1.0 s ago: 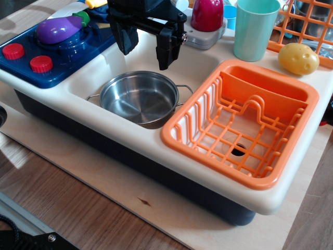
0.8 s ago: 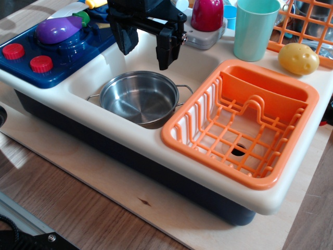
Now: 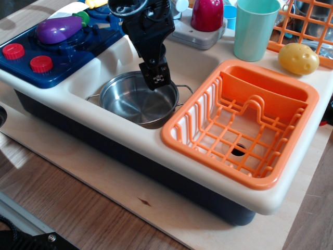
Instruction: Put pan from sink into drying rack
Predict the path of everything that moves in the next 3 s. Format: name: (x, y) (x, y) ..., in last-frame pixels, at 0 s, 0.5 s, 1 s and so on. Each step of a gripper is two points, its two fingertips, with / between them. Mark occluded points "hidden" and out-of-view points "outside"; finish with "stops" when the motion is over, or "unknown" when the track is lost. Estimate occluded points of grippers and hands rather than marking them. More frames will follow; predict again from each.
silver metal pan: (139, 100) (139, 100) (139, 100) (151, 102) (153, 98) (176, 72) (198, 45)
black robot gripper: (159, 59)/(158, 87) (159, 65)/(160, 91) (161, 69)/(163, 94) (162, 80)/(162, 89) (156, 75)/(156, 80) (174, 44)/(174, 49) (193, 14)/(191, 19)

